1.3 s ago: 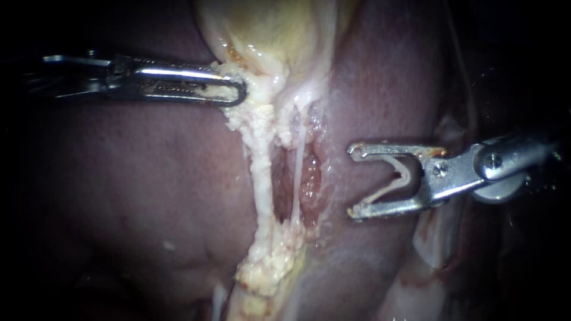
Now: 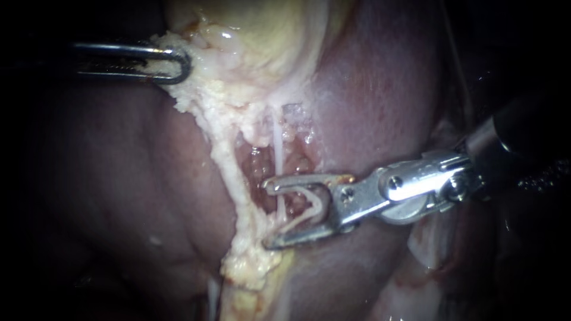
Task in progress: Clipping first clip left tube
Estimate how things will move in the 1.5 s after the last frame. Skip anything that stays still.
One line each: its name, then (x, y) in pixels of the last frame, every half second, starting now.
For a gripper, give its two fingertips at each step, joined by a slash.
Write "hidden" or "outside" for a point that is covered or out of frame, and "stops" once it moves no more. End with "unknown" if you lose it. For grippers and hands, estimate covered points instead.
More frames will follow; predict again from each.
white surgical clip: (297, 211) (264, 214) (247, 249) (239, 256)
thick white tube: (234, 181) (227, 181) (226, 187) (223, 192)
right gripper: (264, 185)/(264, 244) (231, 189)/(231, 244) (208, 228)/(217, 284) (203, 248)/(206, 274)

